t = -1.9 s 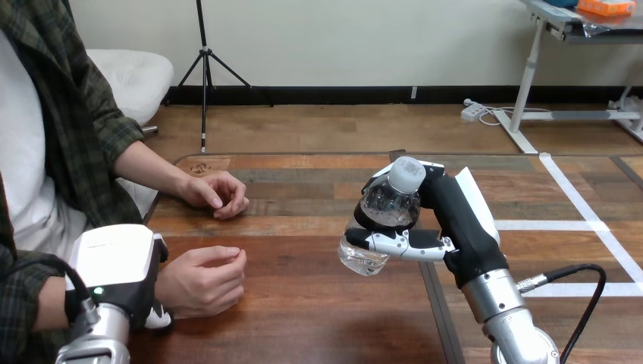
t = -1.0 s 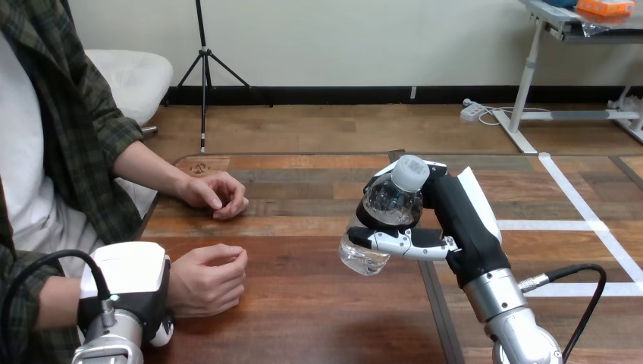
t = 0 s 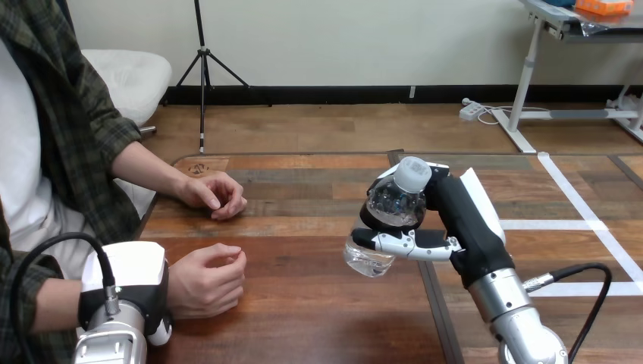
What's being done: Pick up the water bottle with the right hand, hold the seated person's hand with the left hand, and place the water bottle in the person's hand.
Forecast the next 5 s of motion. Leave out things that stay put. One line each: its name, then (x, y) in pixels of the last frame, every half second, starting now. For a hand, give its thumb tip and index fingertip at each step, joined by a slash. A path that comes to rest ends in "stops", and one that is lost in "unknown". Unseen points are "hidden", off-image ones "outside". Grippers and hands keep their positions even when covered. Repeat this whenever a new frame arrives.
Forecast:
left robot hand: (168, 323)/(164, 276) (167, 322)/(163, 275) (166, 321)/(161, 274) (165, 321)/(159, 274) (165, 321)/(159, 277) (166, 321)/(161, 280) (170, 320)/(166, 280) (178, 318)/(170, 276) (186, 316)/(175, 271) (201, 312)/(188, 269) (218, 308)/(203, 265)
human hand (farther from camera) on the left: (218, 207)/(213, 216) (218, 208)/(212, 217) (217, 209)/(212, 218) (216, 210)/(212, 218) (216, 210)/(212, 218) (218, 210)/(214, 218) (220, 210)/(218, 217) (222, 211)/(221, 218) (223, 213)/(225, 218) stops
human hand (nearer to camera) on the right: (240, 249)/(244, 253) (241, 251)/(245, 254) (243, 258)/(246, 257) (247, 269)/(249, 261) (251, 276)/(253, 266) (252, 283)/(254, 271) (250, 284)/(252, 271) (246, 275)/(249, 263) (243, 266)/(246, 255) (250, 260)/(253, 248) (262, 254)/(266, 241)

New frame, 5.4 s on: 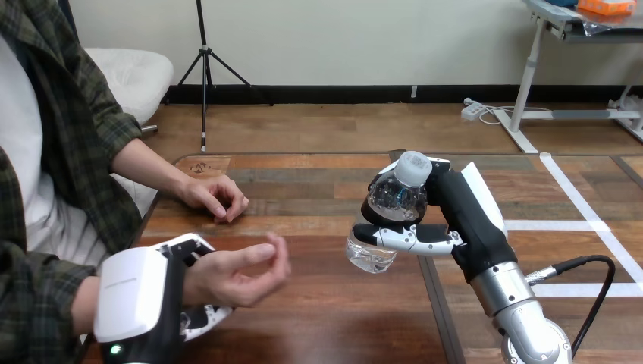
clear plastic water bottle: (389, 214) (389, 213) (389, 212) (390, 210) (391, 206) (390, 199) (385, 189) (378, 184) (370, 194) (369, 205) (370, 211)
left robot hand: (231, 305)/(215, 261) (247, 303)/(231, 259) (263, 299)/(247, 255) (280, 294)/(262, 250) (291, 289)/(273, 244) (298, 289)/(278, 244) (303, 289)/(282, 242) stops
right robot hand: (353, 232)/(368, 191) (353, 231)/(368, 190) (353, 229)/(368, 188) (353, 227)/(368, 185) (354, 224)/(370, 182) (353, 218)/(367, 176) (346, 209)/(360, 165) (336, 207)/(349, 158) (328, 223)/(339, 169) (327, 236)/(338, 180) (327, 244)/(338, 186)
human hand (nearer to camera) on the right: (273, 249)/(280, 236) (288, 245)/(320, 244) (302, 236)/(354, 248) (314, 225)/(383, 251) (326, 216)/(400, 248) (334, 216)/(409, 248) (336, 213)/(412, 246) (333, 210)/(409, 243) (318, 210)/(394, 246) (311, 208)/(385, 255) (317, 212)/(381, 262)

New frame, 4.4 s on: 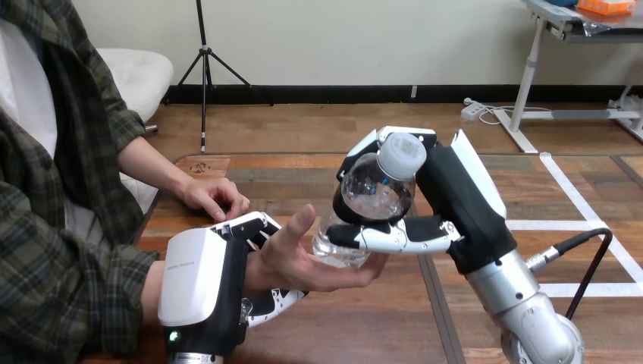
clear plastic water bottle: (369, 204) (369, 210) (371, 213) (372, 213) (372, 214) (372, 214) (372, 213) (368, 211) (369, 221) (371, 229) (373, 240)
left robot hand: (305, 290)/(285, 242) (304, 290)/(287, 242) (304, 291)/(289, 241) (304, 292)/(289, 241) (304, 292)/(289, 241) (303, 292)/(289, 241) (302, 292)/(288, 240) (302, 291)/(286, 239) (325, 309)/(306, 238) (361, 323)/(328, 216) (384, 331)/(343, 198)
right robot hand: (328, 234)/(338, 179) (327, 242)/(338, 185) (328, 247)/(338, 189) (329, 247)/(339, 190) (329, 248)/(338, 190) (329, 249)/(337, 190) (329, 248)/(336, 189) (329, 250)/(332, 187) (328, 263)/(318, 158) (329, 263)/(335, 119) (331, 260)/(351, 93)
human hand (nearer to camera) on the right: (310, 207)/(386, 253) (315, 211)/(382, 261) (319, 214)/(382, 265) (320, 216)/(383, 265) (320, 217)/(382, 266) (320, 218)/(382, 266) (320, 217)/(381, 266) (316, 216)/(378, 267) (325, 227)/(378, 276) (328, 233)/(383, 277) (331, 243)/(387, 283)

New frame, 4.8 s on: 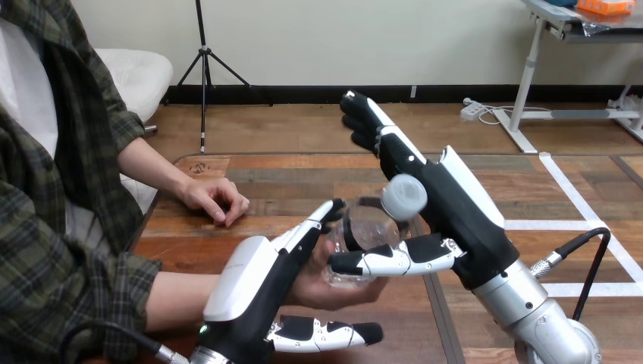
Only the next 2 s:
clear plastic water bottle: (372, 233) (375, 250) (379, 266) (373, 272) (354, 254)
left robot hand: (383, 332)/(342, 202) (386, 330)/(346, 193) (390, 329)/(351, 184) (359, 303)/(315, 141) (310, 283)/(284, 124)
right robot hand: (330, 262)/(346, 96) (333, 256)/(358, 90) (336, 250)/(370, 85) (351, 227)/(405, 69) (379, 192)/(416, 64)
human hand (nearer to camera) on the right: (330, 236)/(387, 279) (334, 254)/(388, 290) (338, 272)/(389, 302) (334, 275)/(380, 306) (315, 256)/(360, 287)

